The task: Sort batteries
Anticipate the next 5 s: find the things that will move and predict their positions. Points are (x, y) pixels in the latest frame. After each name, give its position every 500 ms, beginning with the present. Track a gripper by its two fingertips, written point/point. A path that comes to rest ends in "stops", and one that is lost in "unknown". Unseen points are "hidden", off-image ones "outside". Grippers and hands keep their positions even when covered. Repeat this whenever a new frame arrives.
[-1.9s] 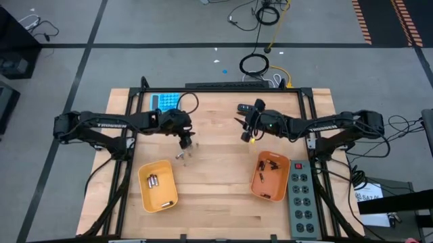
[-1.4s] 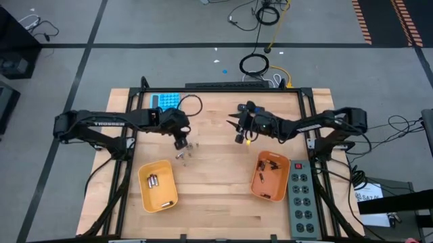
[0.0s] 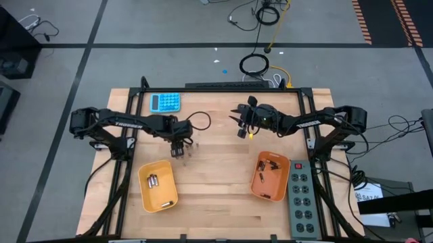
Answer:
silver battery: hidden hidden hidden hidden hidden hidden hidden (168, 187) (168, 192) (168, 199) (168, 201)
robot's left gripper: (180, 136)/(181, 144) (181, 138)/(183, 145) (180, 137)/(180, 139) (172, 160)/(172, 161) (160, 181)/(161, 182) (160, 179)/(161, 181) (173, 174)/(174, 178) (181, 159)/(183, 168) (182, 159)/(182, 169) (184, 162)/(183, 170) (186, 161)/(185, 169)

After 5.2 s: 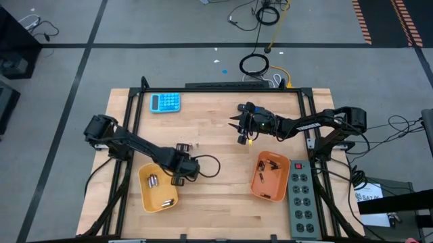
robot's left gripper: (186, 161)/(185, 169) (186, 163)/(186, 167) (189, 166)/(188, 168) (171, 183)/(172, 184) (157, 184)/(157, 185) (154, 185)/(157, 191) (168, 153)/(171, 159) (179, 151)/(182, 159) (185, 133)/(189, 142) (189, 135)/(193, 146) (189, 138)/(191, 149)
robot's right gripper: (229, 123)/(230, 118) (229, 123)/(230, 119) (229, 123)/(230, 119) (229, 123)/(230, 119) (228, 125)/(229, 121) (228, 129)/(229, 125) (228, 136)/(229, 132) stops

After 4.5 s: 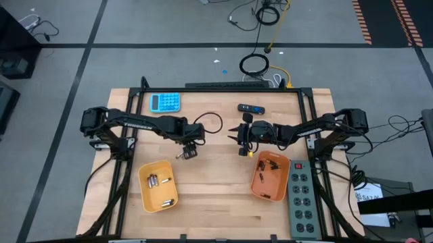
robot's left gripper: (189, 135)/(193, 146) (189, 138)/(191, 149) (189, 140)/(193, 150) (191, 142)/(192, 148) (191, 143)/(192, 145) (191, 142)/(192, 144) (193, 140)/(193, 142) (192, 136)/(192, 138) (186, 132)/(186, 134) (165, 172)/(166, 174) (160, 170)/(162, 175)

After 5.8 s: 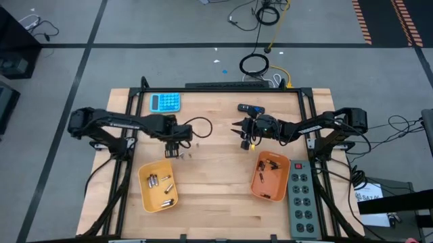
robot's left gripper: (174, 133)/(175, 143) (178, 132)/(177, 141) (178, 134)/(176, 141) (177, 138)/(177, 140) (174, 140)/(174, 141) (163, 171)/(164, 173) (153, 173)/(156, 178) (169, 149)/(172, 154) (186, 147)/(189, 157) (191, 148)/(193, 159) (191, 150)/(193, 160)

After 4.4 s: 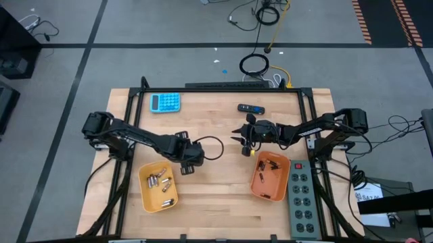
robot's left gripper: (189, 147)/(191, 157) (190, 150)/(192, 160) (192, 154)/(193, 157) (190, 153)/(190, 154) (172, 169)/(172, 170) (162, 182)/(164, 186) (173, 153)/(175, 159) (185, 147)/(187, 157) (184, 153)/(185, 163) (184, 156)/(185, 163) (185, 156)/(185, 158)

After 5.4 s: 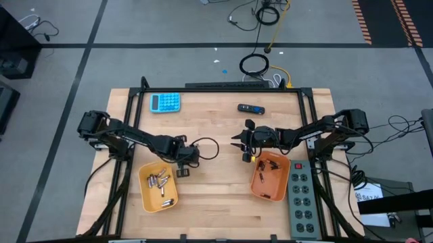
robot's left gripper: (188, 157)/(189, 158) (165, 189)/(165, 190) (155, 186)/(158, 191) (186, 158)/(187, 164) (194, 144)/(196, 151) (197, 139)/(199, 144) (198, 141)/(198, 141) (199, 135)/(199, 138) (199, 140)/(200, 149) (200, 138)/(201, 147) (199, 145)/(200, 146)
robot's right gripper: (231, 143)/(231, 139) (231, 143)/(231, 139) (231, 143)/(231, 139) (230, 143)/(231, 139) (230, 143)/(231, 139) (231, 137)/(232, 133) stops

